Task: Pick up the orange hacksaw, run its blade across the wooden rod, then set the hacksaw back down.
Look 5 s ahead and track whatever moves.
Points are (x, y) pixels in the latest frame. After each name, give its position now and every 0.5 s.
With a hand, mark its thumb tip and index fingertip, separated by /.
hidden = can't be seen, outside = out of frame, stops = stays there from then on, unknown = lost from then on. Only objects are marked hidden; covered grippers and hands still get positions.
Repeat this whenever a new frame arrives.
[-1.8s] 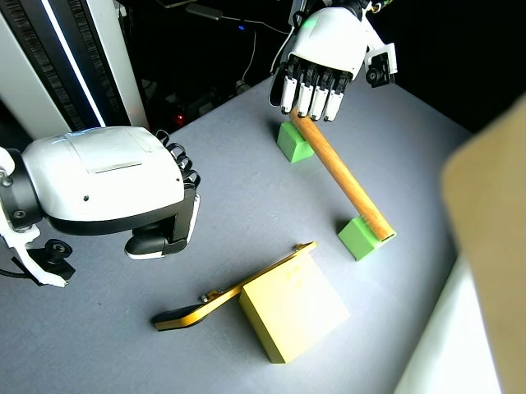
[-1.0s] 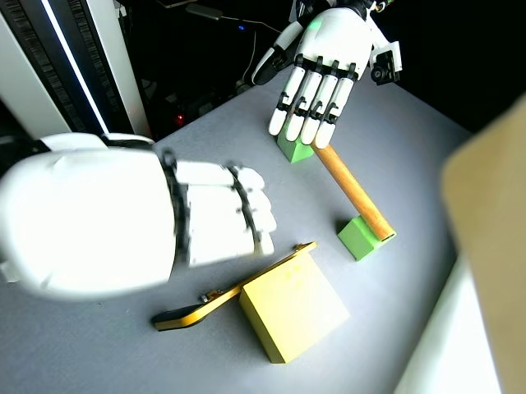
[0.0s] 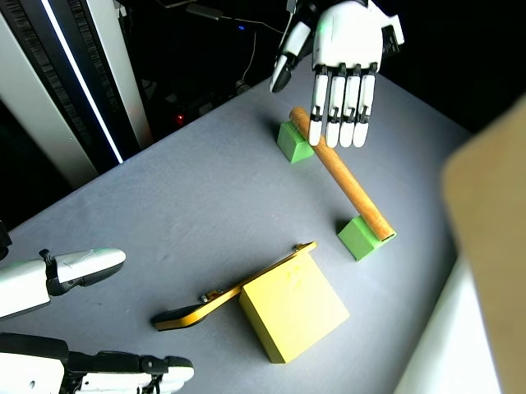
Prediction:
orange hacksaw with black handle: (228, 291) (228, 291) (228, 291) (228, 291) (228, 291) (228, 291) (227, 285) (226, 278) (224, 271) (227, 276) (229, 281)
left five-fingered robot hand: (123, 257)/(191, 367) (118, 275)/(189, 360) (140, 274)/(208, 357) (163, 274)/(226, 354) (183, 272)/(243, 348) (194, 263)/(253, 333) (198, 269)/(244, 316) (202, 275)/(235, 299) (205, 282)/(226, 282) (207, 284)/(229, 286) (209, 287)/(233, 291)
right five-fingered robot hand: (275, 90)/(313, 144) (255, 67)/(290, 117) (258, 72)/(292, 122) (261, 78)/(294, 127) (264, 83)/(296, 132) stops

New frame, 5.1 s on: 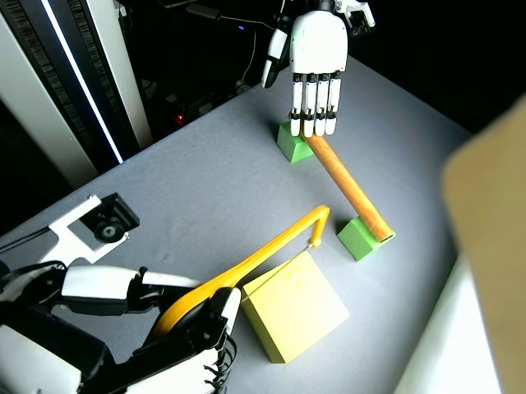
orange hacksaw with black handle: (229, 282) (274, 257) (308, 211) (316, 201) (322, 195) (328, 188) (324, 191) (319, 194) (315, 197) (259, 218) (223, 232)
left five-fingered robot hand: (210, 287)/(233, 291) (249, 260)/(273, 268) (286, 213)/(310, 215) (298, 200)/(319, 203) (303, 197)/(322, 201) (308, 195)/(325, 199) (302, 198)/(318, 204) (295, 201)/(312, 208) (288, 204)/(306, 212) (234, 221)/(251, 229) (198, 233)/(212, 242)

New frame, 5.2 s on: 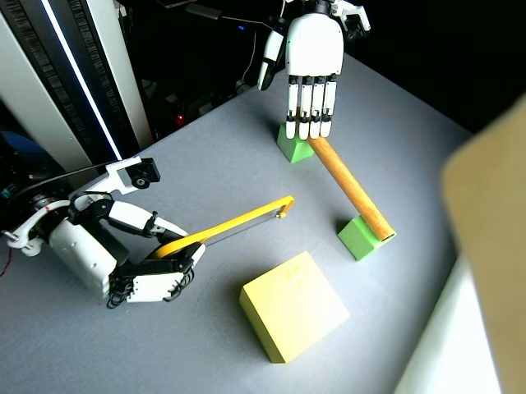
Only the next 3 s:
orange hacksaw with black handle: (215, 236) (205, 241) (217, 267) (220, 274) stops
left five-fingered robot hand: (189, 237)/(201, 245) (177, 241)/(185, 252) (190, 196)/(215, 282) (193, 139)/(233, 211) (184, 96)/(227, 133) (144, 110)/(142, 132) (127, 132)/(122, 150)
right five-fingered robot hand: (261, 89)/(290, 136) (261, 89)/(290, 136) (261, 89)/(290, 136) (263, 87)/(287, 133) (265, 82)/(282, 121) (268, 68)/(268, 84) (265, 62)/(260, 72)

